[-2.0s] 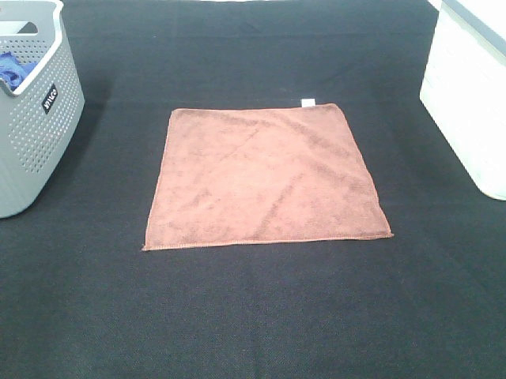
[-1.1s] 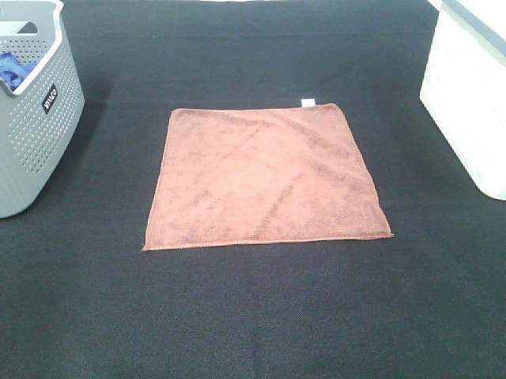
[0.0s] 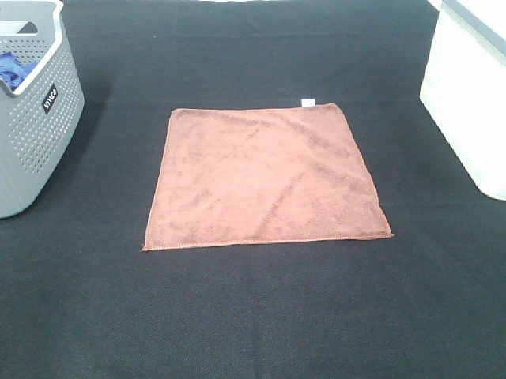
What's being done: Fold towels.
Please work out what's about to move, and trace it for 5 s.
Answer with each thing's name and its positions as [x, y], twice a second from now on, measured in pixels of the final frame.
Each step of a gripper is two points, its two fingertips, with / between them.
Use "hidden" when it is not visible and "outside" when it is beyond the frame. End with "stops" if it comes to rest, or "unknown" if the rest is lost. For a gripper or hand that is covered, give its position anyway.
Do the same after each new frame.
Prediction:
left gripper: outside outside outside outside outside outside [115, 191]/[87, 213] [135, 200]/[108, 224] [156, 210]/[129, 235] [198, 210]/[169, 235] [190, 227]/[187, 234]
right gripper: outside outside outside outside outside outside [386, 200]/[441, 210] [379, 199]/[424, 214] [371, 197]/[408, 217] [329, 196]/[363, 207] [353, 214]/[357, 216]

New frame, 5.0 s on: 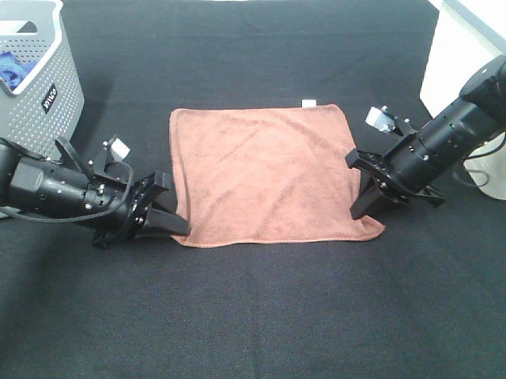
orange towel: [266, 177] [264, 193] [259, 217] [259, 181] [259, 157] [260, 154] [260, 159] [260, 159] [260, 158] [256, 156] [208, 143]
left gripper: [190, 227]/[187, 234] [170, 247]/[165, 255] [150, 278]/[144, 287] [169, 179]/[165, 185] [175, 129]/[172, 137] [186, 125]/[174, 134] [198, 129]/[168, 146] [194, 137]/[161, 155] [187, 142]/[160, 158] [173, 136]/[167, 142] [139, 84]/[133, 89]
right gripper: [353, 214]/[357, 216] [365, 237]/[370, 239] [369, 258]/[375, 260] [357, 159]/[361, 161] [344, 120]/[349, 122] [335, 121]/[348, 125] [331, 126]/[360, 135] [340, 132]/[374, 142] [347, 137]/[384, 148] stops

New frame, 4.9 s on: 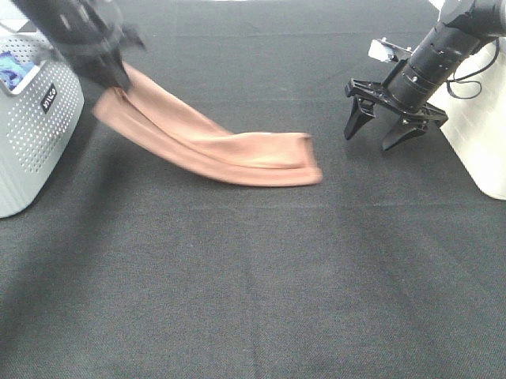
orange towel: [206, 142] [225, 148] [245, 157] [252, 158] [253, 160] stops
left gripper: [130, 83]/[124, 88] [196, 87]/[191, 91] [257, 114]/[251, 117] [294, 116]/[276, 125] [266, 90]/[244, 107] [236, 65]/[212, 89] [236, 68]/[211, 92] [234, 65]/[208, 86] [220, 37]/[193, 54] [206, 10]/[176, 24] outside
right gripper: [347, 137]/[384, 148] [347, 137]/[384, 148] [347, 137]/[384, 148] [347, 137]/[384, 148] [303, 120]/[338, 133] [260, 103]/[292, 118] [275, 116]/[304, 131] [296, 120]/[327, 132] [328, 103]/[366, 112] [388, 67]/[436, 75] [440, 43]/[496, 49]

